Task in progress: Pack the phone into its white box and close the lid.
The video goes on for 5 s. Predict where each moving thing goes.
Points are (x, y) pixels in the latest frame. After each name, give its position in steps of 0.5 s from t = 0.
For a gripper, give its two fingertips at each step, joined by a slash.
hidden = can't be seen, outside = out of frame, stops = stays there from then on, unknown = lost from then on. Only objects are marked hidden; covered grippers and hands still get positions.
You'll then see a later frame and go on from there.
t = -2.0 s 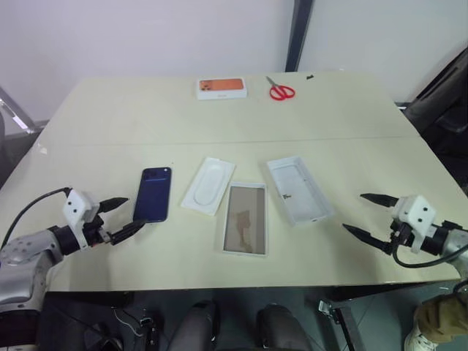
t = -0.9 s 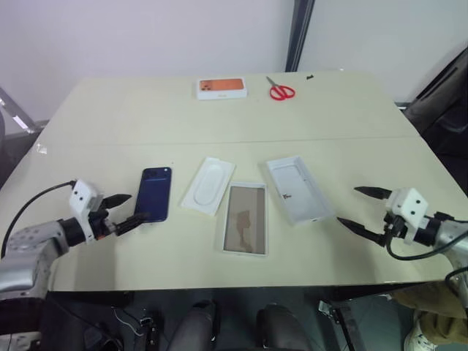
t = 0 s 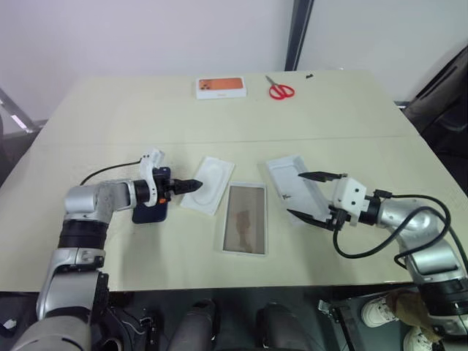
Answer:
white insert tray: (208, 186) (212, 186) (216, 184) (216, 176) (213, 170) (213, 165) (217, 160) (230, 165) (242, 185) (244, 186) (245, 187)
white box base with brown interior: (246, 219) (246, 219) (250, 220) (253, 221) (254, 220) (250, 215) (244, 201) (244, 191) stops
left gripper: (196, 185)/(203, 184) (202, 188)/(211, 184) (203, 191)/(208, 189) (201, 189)/(203, 187) (199, 183)/(201, 182) (198, 179)/(200, 178) (203, 174)/(204, 173) (214, 177)/(216, 176) (226, 192)/(229, 190) (203, 174)/(213, 177) (187, 169)/(203, 177)
right gripper: (298, 175)/(287, 209) (298, 173)/(285, 207) (298, 172)/(285, 207) (283, 187)/(274, 225) (254, 221)/(254, 259) (246, 236)/(248, 258) (245, 223)/(246, 235) (255, 198)/(254, 221) (284, 182)/(279, 204) (260, 184)/(258, 194) (243, 190)/(243, 192)

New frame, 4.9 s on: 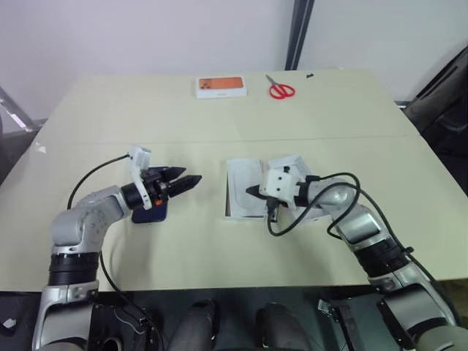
dark blue phone: (152, 195) (152, 195) (152, 195) (152, 195) (152, 195) (152, 195) (152, 195) (149, 195) (165, 194) (175, 195) (183, 194)
left gripper: (186, 169)/(203, 177) (188, 169)/(204, 177) (189, 170)/(205, 178) (189, 170)/(206, 178) (189, 170)/(206, 178) (182, 173)/(199, 179) (135, 182)/(147, 186) (134, 197)/(145, 194) (150, 196)/(160, 192) (163, 196)/(174, 192) (170, 195)/(179, 191)
right gripper: (246, 189)/(246, 192) (231, 191)/(231, 194) (229, 192)/(229, 195) (233, 194)/(233, 197) (235, 200)/(235, 201) (232, 191)/(232, 192) (193, 167)/(192, 168) (178, 198)/(178, 200) (187, 197)/(187, 200) (187, 199)/(187, 201) (193, 197)/(193, 200)

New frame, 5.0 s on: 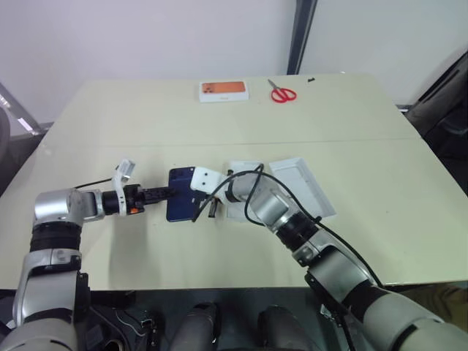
dark blue phone: (183, 194) (186, 190) (182, 189) (180, 191) (180, 181) (181, 172) (186, 170) (191, 166) (196, 169) (206, 186) (218, 193)
white insert tray: (243, 189) (243, 189) (243, 189) (243, 189) (241, 189) (239, 189) (240, 190) (228, 194) (220, 196) stops
white box base with brown interior: (244, 191) (244, 191) (244, 191) (244, 191) (242, 191) (239, 191) (240, 192) (228, 196) (220, 198) stops
left gripper: (170, 195)/(179, 191) (178, 193)/(186, 189) (181, 192)/(190, 189) (185, 199)/(189, 197) (185, 190)/(188, 188) (186, 181)/(188, 179) (191, 180)/(193, 178) (196, 177)/(198, 174) (201, 180)/(203, 177) (207, 193)/(211, 191) (205, 193)/(212, 185)
right gripper: (193, 197)/(193, 200) (197, 197)/(197, 199) (193, 199)/(193, 201) (193, 200)/(193, 202) (207, 197)/(205, 209) (222, 195)/(218, 216) (233, 213)/(231, 221) (223, 221)/(222, 226) (218, 214)/(216, 237) (249, 197)/(245, 222) (254, 191)/(249, 216)

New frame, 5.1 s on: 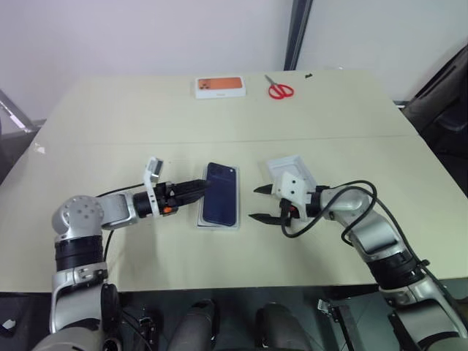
dark blue phone: (220, 194) (219, 197) (230, 195) (245, 192) (249, 191) stops
white insert tray: (219, 197) (219, 197) (230, 195) (245, 192) (249, 191) stops
white box base with brown interior: (219, 198) (219, 198) (231, 196) (246, 193) (250, 192) stops
white box lid with blue phone picture: (299, 190) (299, 190) (302, 189) (305, 187) stops
left gripper: (204, 192)/(211, 183) (186, 186)/(194, 181) (201, 187)/(204, 187) (222, 190)/(223, 191) (229, 191)/(229, 192) (224, 188)/(226, 190) (197, 174)/(212, 183) (192, 179)/(203, 203) (194, 186)/(202, 214) (202, 188)/(210, 217) (204, 189)/(214, 217)
right gripper: (253, 191)/(249, 215) (249, 190)/(246, 202) (257, 188)/(257, 190) (266, 186)/(265, 189) (268, 188)/(267, 190) (271, 186)/(269, 191) (294, 165)/(278, 189) (303, 181)/(281, 202) (303, 181)/(279, 202) (298, 183)/(279, 206) (294, 186)/(280, 201)

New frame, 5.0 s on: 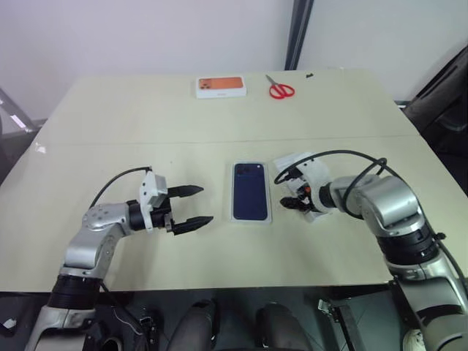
white box lid with blue phone picture: (309, 186) (309, 182) (284, 154) (245, 144) (233, 164) (219, 165) (218, 184) (223, 190) (230, 194) (232, 195) (237, 194)
left gripper: (204, 189)/(214, 217) (205, 188)/(215, 216) (201, 179)/(213, 205) (194, 167)/(208, 190) (189, 163)/(204, 185) (191, 164)/(206, 184) (203, 180)/(207, 185) (213, 184)/(214, 185) (226, 185)/(227, 186) (205, 190)/(206, 192) (215, 201)/(215, 203)
right gripper: (294, 186)/(280, 201) (293, 188)/(289, 193) (272, 160)/(271, 160) (237, 146)/(235, 144) (225, 163)/(223, 160) (213, 160)/(211, 158) (212, 177)/(209, 174) (230, 176)/(226, 173) (258, 168)/(253, 165) (262, 175)/(261, 177) (258, 182)/(257, 184)

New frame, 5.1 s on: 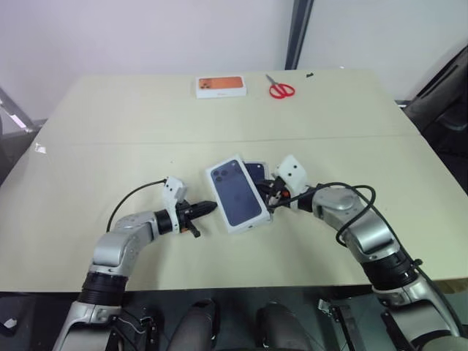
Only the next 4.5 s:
white box lid with blue phone picture: (238, 194) (243, 191) (248, 190) (251, 190) stops
left gripper: (216, 203)/(217, 205) (220, 196)/(221, 198) (223, 192)/(224, 193) (225, 188)/(225, 189) (231, 183)/(232, 185) (233, 177)/(233, 178) (234, 166)/(235, 167) (244, 165)/(245, 167) (226, 179)/(227, 181) (228, 206)/(229, 208)
right gripper: (257, 184)/(256, 186) (262, 185)/(262, 188) (267, 188)/(267, 190) (272, 190)/(272, 192) (273, 187)/(273, 189) (270, 176)/(270, 177) (269, 159)/(268, 162) (257, 167)/(256, 169) (269, 170)/(268, 172) (273, 208)/(273, 210)

